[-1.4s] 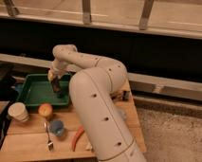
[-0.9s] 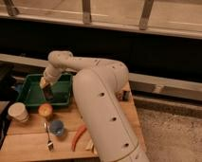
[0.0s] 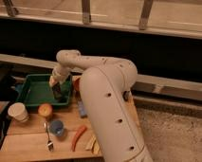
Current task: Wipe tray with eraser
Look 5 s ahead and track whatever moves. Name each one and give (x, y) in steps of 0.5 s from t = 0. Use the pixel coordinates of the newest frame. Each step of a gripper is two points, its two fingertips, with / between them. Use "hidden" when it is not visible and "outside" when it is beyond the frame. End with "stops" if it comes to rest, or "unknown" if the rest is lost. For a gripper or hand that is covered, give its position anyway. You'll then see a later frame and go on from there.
dark rectangular eraser: (57, 90) (49, 88) (49, 91) (52, 92) (53, 89) (49, 91) (51, 91) (52, 88) (51, 89) (51, 91) (49, 86)
robot's right gripper: (56, 84)/(58, 83) (48, 80)/(50, 80) (44, 84)/(46, 83) (51, 86)/(53, 85) (53, 81)/(55, 80) (46, 84)/(48, 84) (50, 85)/(53, 85) (52, 80)/(54, 80) (41, 83)/(43, 82) (47, 86)/(49, 85) (49, 79)/(51, 78)

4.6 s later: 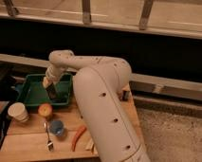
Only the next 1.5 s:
dark rectangular eraser: (51, 91) (48, 85) (49, 88) (50, 90)
robot's right gripper: (49, 85)/(51, 84) (47, 78)/(49, 78) (41, 82)/(44, 81) (51, 82)/(53, 82)

